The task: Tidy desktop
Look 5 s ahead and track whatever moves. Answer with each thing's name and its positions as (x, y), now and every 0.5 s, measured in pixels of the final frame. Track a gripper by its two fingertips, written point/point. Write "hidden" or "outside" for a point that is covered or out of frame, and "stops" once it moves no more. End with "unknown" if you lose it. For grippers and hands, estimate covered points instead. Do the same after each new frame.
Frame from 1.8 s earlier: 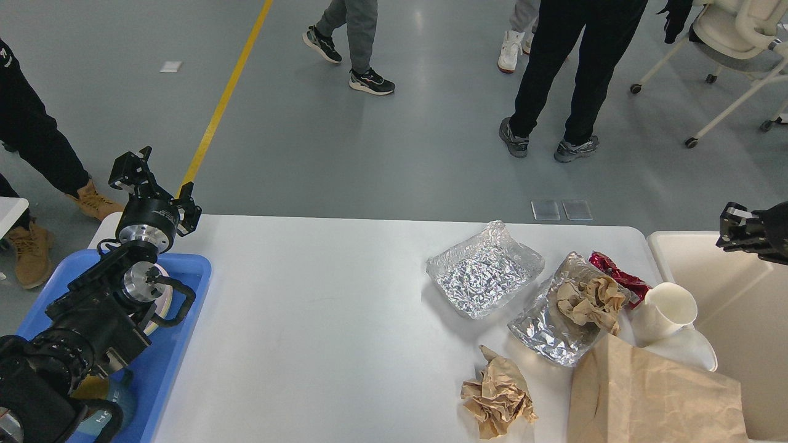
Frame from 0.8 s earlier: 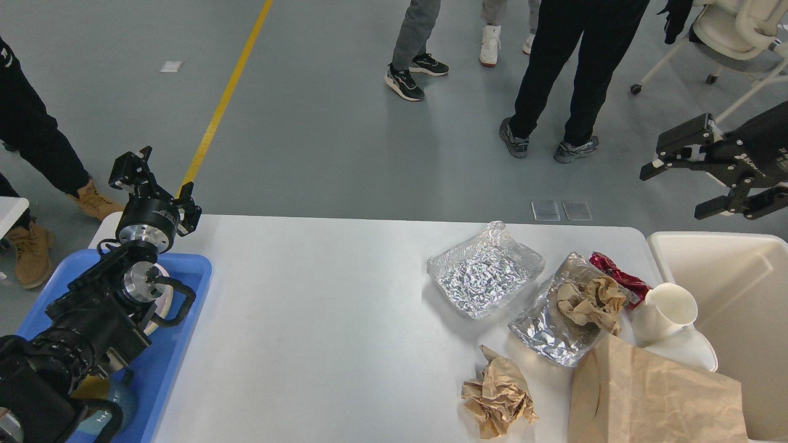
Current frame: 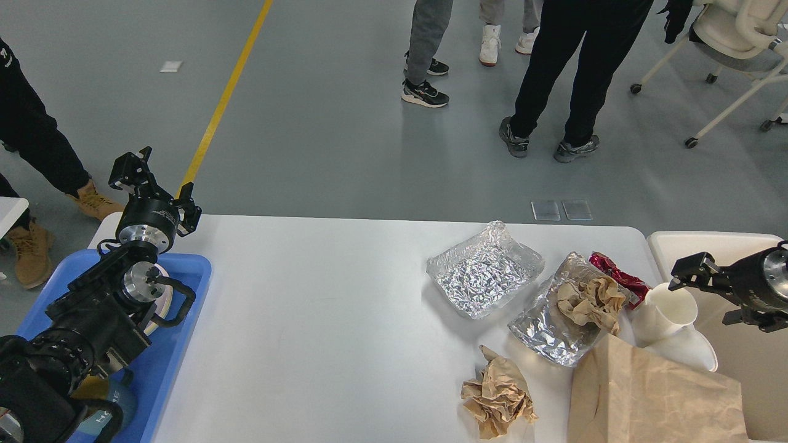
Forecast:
white paper cup: (662, 314) (662, 314) (660, 317) (667, 286) (687, 184) (731, 129) (781, 261) hidden hidden hidden hidden
crushed red can: (618, 279) (618, 279) (619, 277) (606, 263) stops
robot's right gripper: (668, 281)/(717, 311) (668, 305)/(693, 319) (680, 324)/(680, 324) (675, 300)/(675, 300) (707, 206)/(707, 206) (746, 103)/(746, 103) outside (759, 300)/outside (667, 195)/(712, 224) (519, 164)/(573, 183) (506, 246)/(548, 268)

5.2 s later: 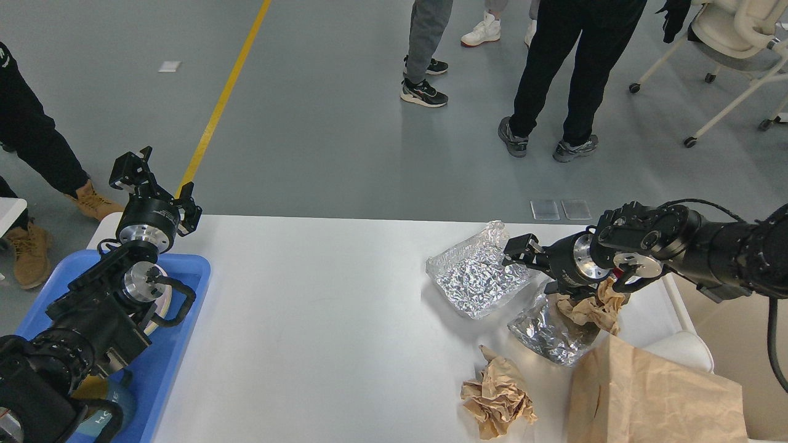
square foil tray: (484, 271) (484, 271) (484, 271) (486, 256) (489, 241) (521, 186) (614, 145) (756, 276) (738, 339) (701, 332) (701, 332)
flattened oblong foil tray: (568, 311) (568, 311) (566, 317) (557, 318) (547, 318) stops
crumpled brown paper: (593, 302) (593, 302) (591, 309) (582, 310) (574, 312) stops
robot's right gripper: (505, 255)/(542, 280) (492, 268)/(523, 290) (497, 290)/(507, 297) (498, 298)/(498, 298) (493, 290)/(493, 290) (543, 205)/(543, 205) (645, 171)/(645, 171) outside outside (673, 206)/(721, 235) (573, 200)/(632, 220)

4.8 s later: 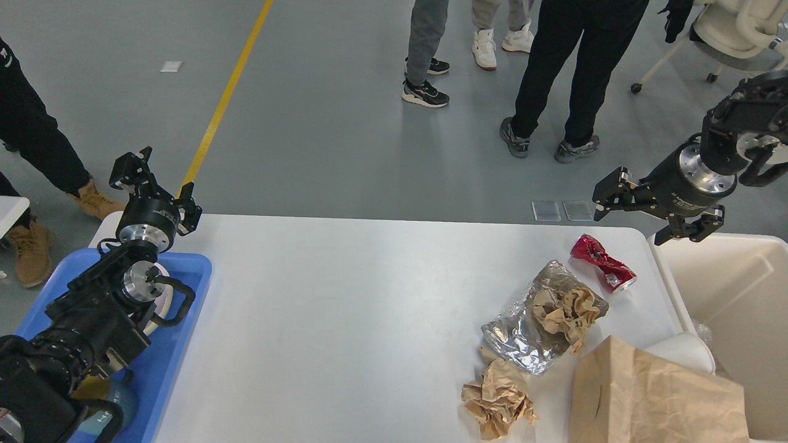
flattened oblong foil tray: (542, 319) (542, 319) (542, 319) (542, 319) (542, 319) (542, 319) (540, 321) (550, 288) (567, 231) (630, 210) (721, 242)
crumpled brown paper: (569, 313) (569, 313) (569, 313) (569, 313) (568, 314) (567, 316) (566, 318) (579, 280) (599, 215) (669, 196) (734, 199)
robot's right gripper: (593, 211)/(648, 233) (554, 234)/(606, 254) (512, 292)/(555, 315) (504, 270)/(546, 293) (499, 275)/(541, 297) (489, 285)/(525, 307) (504, 311)/(504, 311) (499, 303)/(499, 303) (509, 230)/(509, 230) (553, 143)/(553, 143) (703, 214)/(703, 214)

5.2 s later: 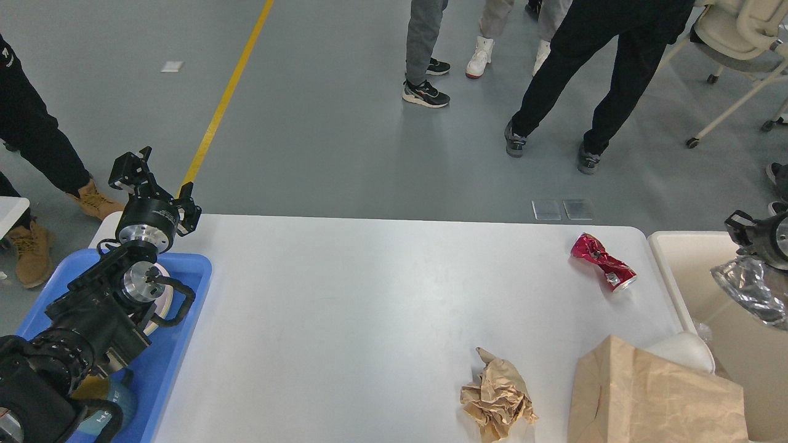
flattened oblong foil tray: (761, 283) (739, 304) (699, 314) (699, 314) (699, 314) hidden hidden hidden (699, 314) stops
brown paper bag: (653, 399) (653, 399) (653, 399) (653, 399) (653, 399) (653, 399) (644, 394) (631, 383) (621, 361) (639, 247) (734, 223)
robot's right gripper: (738, 241)/(750, 251) (752, 251)/outside (654, 184)/(698, 215) (523, 184)/(580, 202) (559, 285)/(618, 301) (584, 360)/(641, 377) (613, 390)/(613, 390) (608, 383)/(608, 383) (604, 322)/(604, 322) (607, 199)/(607, 199) (739, 184)/(739, 184)

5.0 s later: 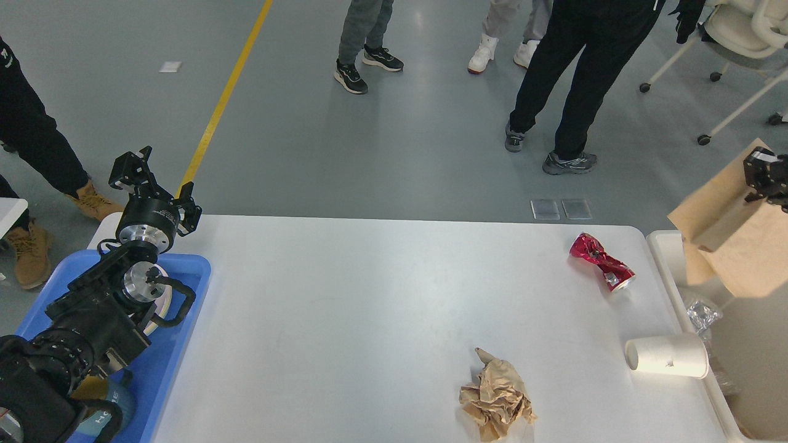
brown paper bag: (741, 225) (751, 339) (750, 351) (749, 364) stops
white paper cup: (669, 354) (669, 354) (669, 354) (669, 354) (669, 354) (669, 354) (669, 354) (668, 355) (664, 356) (637, 227) (636, 127)
robot's right gripper: (745, 188)/(745, 188) (786, 271)/outside (700, 184)/(746, 219) (571, 155)/(631, 173) (611, 223)/(665, 253) (668, 325)/(700, 375) (677, 319)/(699, 370) (668, 329)/(689, 378) (663, 353)/(663, 353) (645, 266)/(645, 266) (618, 102)/(618, 102)

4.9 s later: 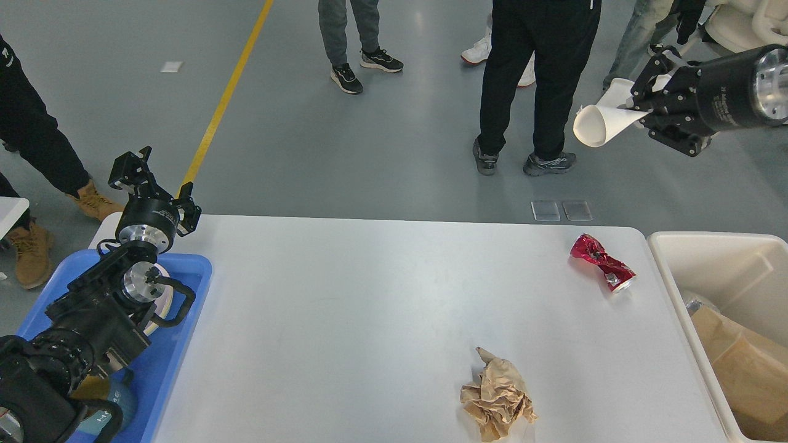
white paper cup: (614, 113) (715, 208) (772, 332) (730, 384) stops
crumpled brown paper: (497, 395) (497, 395) (497, 395) (497, 395) (497, 395) (497, 395) (497, 396) (497, 402) (497, 407) (537, 325) (596, 217)
robot's right gripper: (614, 109)/(614, 109) (743, 216)/(749, 226) (773, 303)/outside (757, 293)/outside (596, 201)/(639, 233) (495, 201)/(553, 228) (473, 343)/(527, 364) (481, 372)/(530, 395) (490, 402)/(490, 402) (493, 351)/(493, 351) (540, 170)/(540, 170)

